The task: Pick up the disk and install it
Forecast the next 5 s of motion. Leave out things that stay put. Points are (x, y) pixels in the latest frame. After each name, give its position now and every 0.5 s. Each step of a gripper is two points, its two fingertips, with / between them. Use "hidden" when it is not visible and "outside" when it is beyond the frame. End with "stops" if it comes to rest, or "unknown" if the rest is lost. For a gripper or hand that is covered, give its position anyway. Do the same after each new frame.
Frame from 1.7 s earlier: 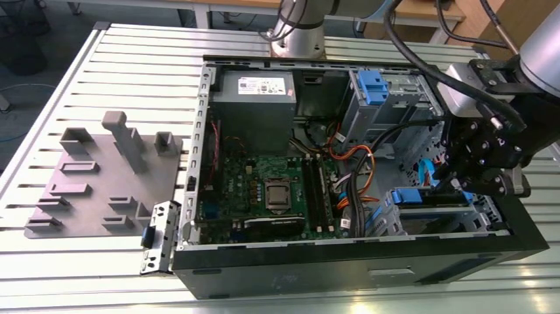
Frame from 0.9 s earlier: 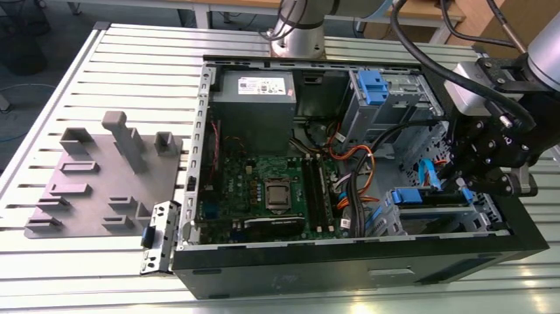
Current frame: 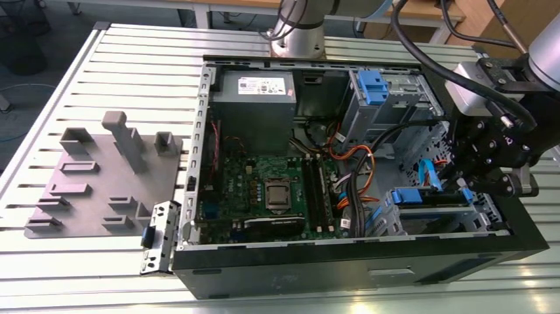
black robot gripper: (441, 182)/(444, 188) (442, 182)/(445, 187) (442, 181)/(445, 186) (442, 180)/(445, 185) (442, 179)/(445, 184) (441, 176)/(445, 181) (440, 173)/(444, 179) (439, 170)/(443, 176) (439, 168)/(442, 174) (441, 166)/(445, 172) (443, 165)/(447, 172)

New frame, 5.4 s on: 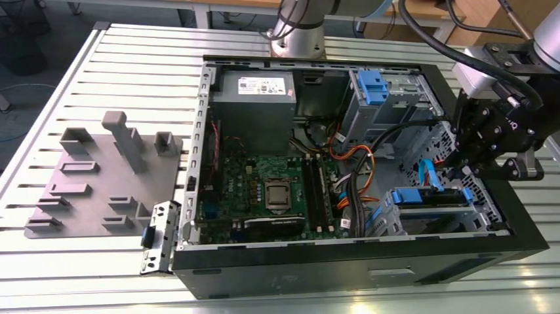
black robot gripper: (444, 165)/(447, 172) (441, 159)/(452, 178) (441, 157)/(451, 177) (446, 157)/(455, 176) (452, 158)/(458, 176) (453, 160)/(460, 177) (453, 160)/(460, 177) (453, 161)/(459, 177) (453, 163)/(458, 176) stops

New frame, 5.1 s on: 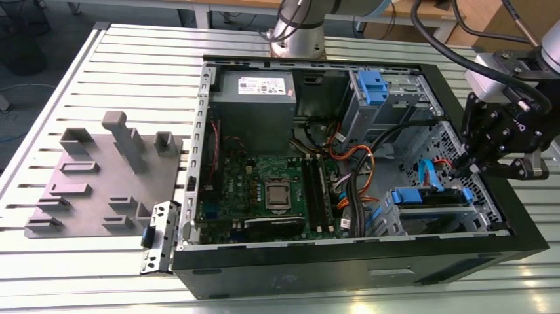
black robot gripper: (452, 167)/(454, 174) (452, 171)/(454, 177) (452, 174)/(455, 180) (452, 177)/(455, 183) (452, 180)/(455, 186) (452, 182)/(455, 188) (451, 183)/(455, 189) stops

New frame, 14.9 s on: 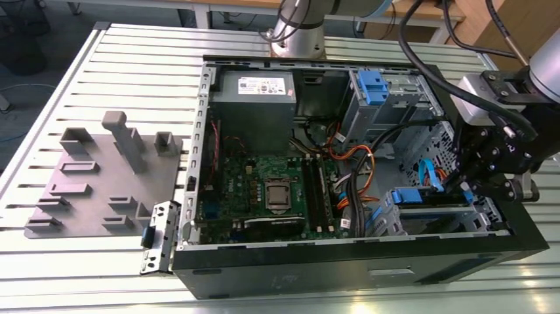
black robot gripper: (443, 184)/(446, 190) (442, 185)/(446, 191) (442, 185)/(445, 191) (441, 186)/(445, 192) (441, 186)/(444, 192) (441, 186)/(444, 192) (440, 184)/(446, 194) (440, 182)/(447, 195) (442, 179)/(449, 193) (444, 176)/(452, 191) (446, 172)/(454, 189)

